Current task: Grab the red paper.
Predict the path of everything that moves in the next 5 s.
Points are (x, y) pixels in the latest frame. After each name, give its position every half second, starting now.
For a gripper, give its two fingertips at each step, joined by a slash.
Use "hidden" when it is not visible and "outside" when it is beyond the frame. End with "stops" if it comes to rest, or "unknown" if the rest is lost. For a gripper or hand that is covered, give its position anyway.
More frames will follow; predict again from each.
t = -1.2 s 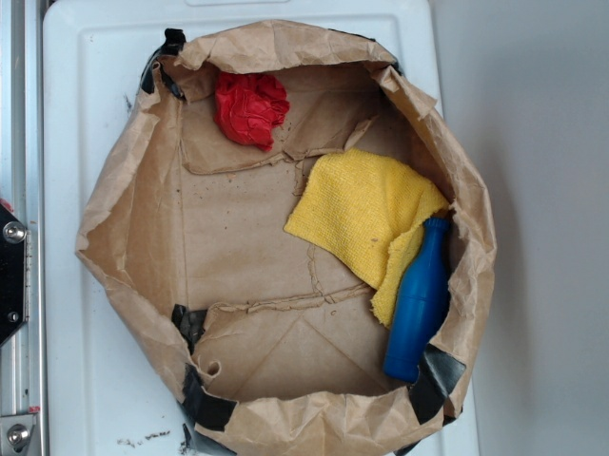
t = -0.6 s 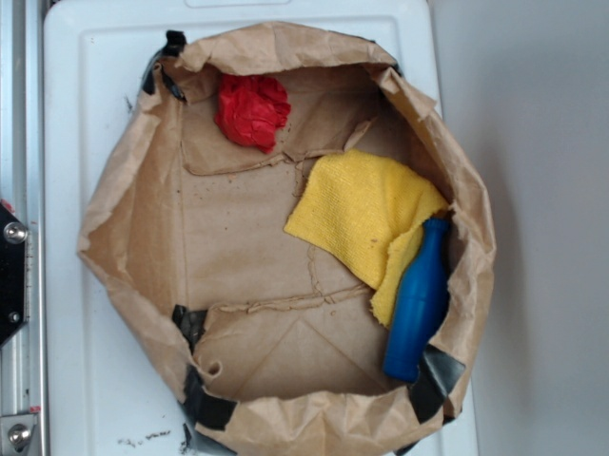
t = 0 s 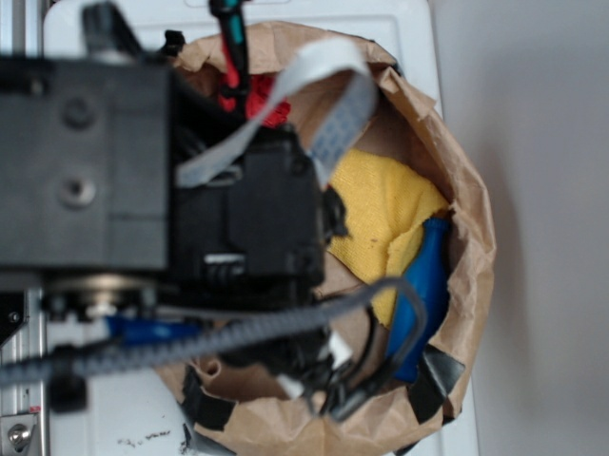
crumpled red paper: (252, 111) (252, 111) hidden hidden hidden hidden hidden (245, 97) (244, 98) (244, 101) (242, 117)
black robot gripper: (198, 209)/(287, 302) (211, 163)/(298, 237) (226, 133)/(309, 195) (257, 132)/(333, 194) (288, 131)/(357, 192) (285, 110)/(351, 167) (262, 76)/(325, 126) (229, 81)/(290, 130) (216, 85)/(281, 129) (219, 86)/(272, 124) (220, 101)/(265, 135)

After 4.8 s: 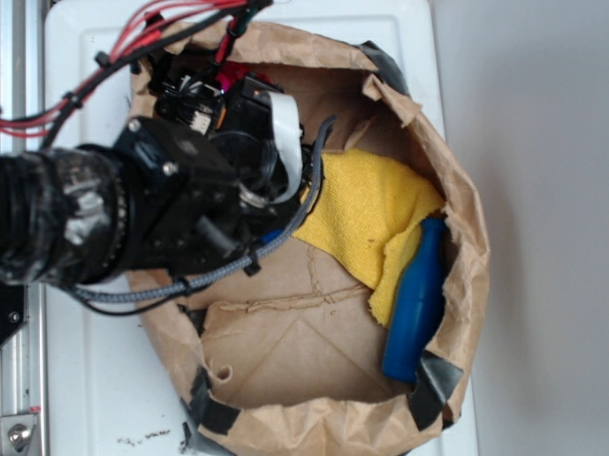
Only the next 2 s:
crumpled red paper: (244, 102) (241, 133) hidden (208, 220) (226, 215)
black robot gripper: (220, 85)/(265, 120) (216, 122)/(260, 157) (195, 158)/(245, 199) (183, 195)/(239, 242) (194, 188)/(250, 241)

